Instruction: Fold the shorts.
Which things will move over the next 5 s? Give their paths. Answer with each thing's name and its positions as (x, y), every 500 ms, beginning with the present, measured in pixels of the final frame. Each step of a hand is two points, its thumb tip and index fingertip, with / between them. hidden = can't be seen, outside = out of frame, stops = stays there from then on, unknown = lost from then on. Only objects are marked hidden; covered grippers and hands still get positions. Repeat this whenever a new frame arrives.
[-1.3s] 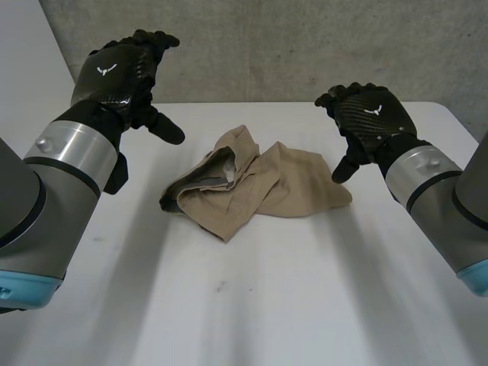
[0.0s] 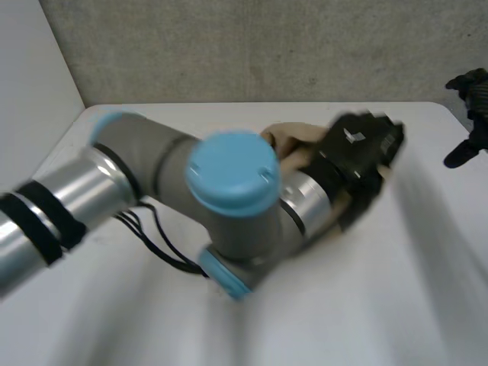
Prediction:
khaki shorts: (316, 175) (295, 187) (281, 197) (328, 195) (374, 195) (369, 207) (371, 206) (361, 194) (324, 196) (265, 211) (227, 228)
left robot hand: (379, 183)/(401, 131) (324, 179)/(353, 106) (295, 181)/(318, 93) (278, 180)/(304, 95) (262, 181)/(287, 101) (262, 204)/(287, 132) (258, 209)/(282, 138) (252, 214)/(274, 143) (237, 212)/(247, 150) (181, 186)/(183, 154) (168, 190)/(176, 146)
right robot hand: (448, 162)/(448, 86) (410, 188)/(393, 110) (320, 192)/(307, 103) (386, 170)/(373, 117) (450, 178)/(430, 125) (405, 233)/(388, 185) (377, 252)/(364, 207) (361, 225)/(349, 190) (344, 154)/(329, 129) (337, 152)/(322, 133) (348, 194)/(335, 182)

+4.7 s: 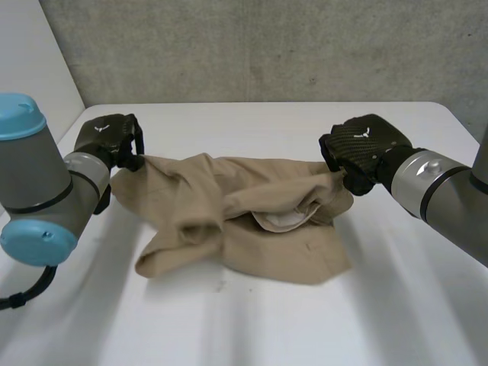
khaki shorts: (233, 212) (223, 238) (220, 235) (223, 220) (234, 160) (242, 190) (251, 187) (260, 185) (266, 182) (267, 177) (267, 181)
left robot hand: (139, 164)/(141, 153) (188, 208)/(199, 141) (185, 300)/(195, 249) (165, 256)/(171, 227) (103, 55)/(103, 28) (146, 92)/(149, 71) (168, 174)/(176, 142) (190, 255)/(202, 213) (200, 287)/(215, 240) (196, 239)/(205, 203) (192, 231)/(200, 213)
right robot hand: (348, 183)/(334, 169) (348, 201)/(335, 190) (346, 204)/(334, 192) (359, 170)/(348, 158) (390, 65)/(377, 46) (364, 121)/(350, 103) (368, 167)/(351, 146) (372, 213)/(351, 189) (373, 235)/(351, 211) (370, 220)/(351, 200) (366, 204)/(354, 192)

